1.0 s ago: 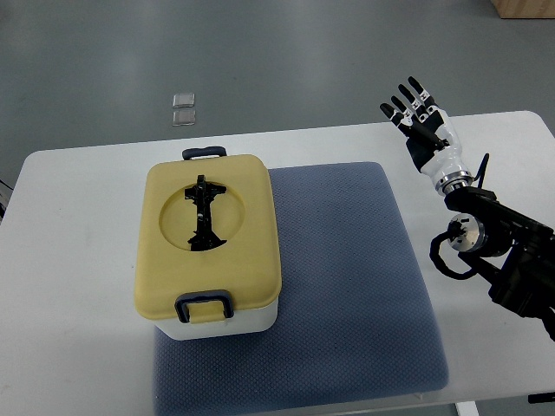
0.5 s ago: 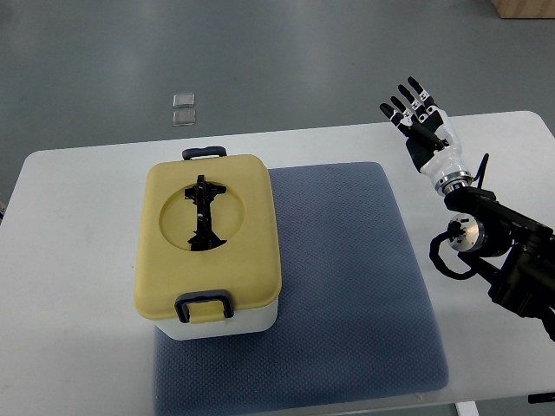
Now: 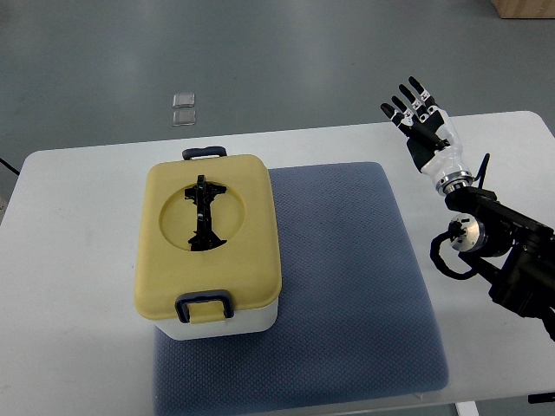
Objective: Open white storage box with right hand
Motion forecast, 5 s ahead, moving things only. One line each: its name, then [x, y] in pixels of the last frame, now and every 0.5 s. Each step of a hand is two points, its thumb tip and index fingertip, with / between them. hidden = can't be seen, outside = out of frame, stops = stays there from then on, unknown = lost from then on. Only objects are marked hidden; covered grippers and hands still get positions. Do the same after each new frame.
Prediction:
yellow lid with black handle: [208, 234] [208, 234] [208, 234] [208, 234] [208, 234] [208, 234] [208, 234] [208, 234] [208, 233] [209, 222] [229, 165]
white and black robot hand: [382, 107]/[411, 78] [389, 102]/[418, 74] [385, 63]/[414, 14] [301, 80]/[273, 2] [245, 143]/[154, 102] [239, 189]/[157, 174] [233, 211]/[168, 210] [225, 214]/[185, 219] [213, 214]/[196, 225] [204, 203]/[183, 216] [231, 138]/[206, 146]

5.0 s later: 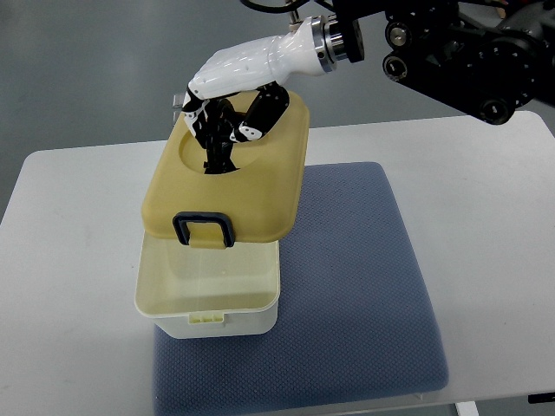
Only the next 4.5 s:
yellow lid with black handle: [229, 165] [349, 121] [364, 161] [356, 195] [349, 214] [347, 221] stops
white and black robot hand: [232, 138]/[206, 146] [358, 92]/[338, 101] [374, 137]/[354, 145] [361, 172]/[340, 178] [356, 194]/[319, 170] [360, 204]/[311, 162] [355, 157]/[331, 96] [365, 102]/[374, 43] [377, 91]/[398, 52] [371, 107]/[390, 74]
human hand: outside outside outside outside outside outside outside outside [32, 41]/[41, 52] [66, 57]/[76, 63]

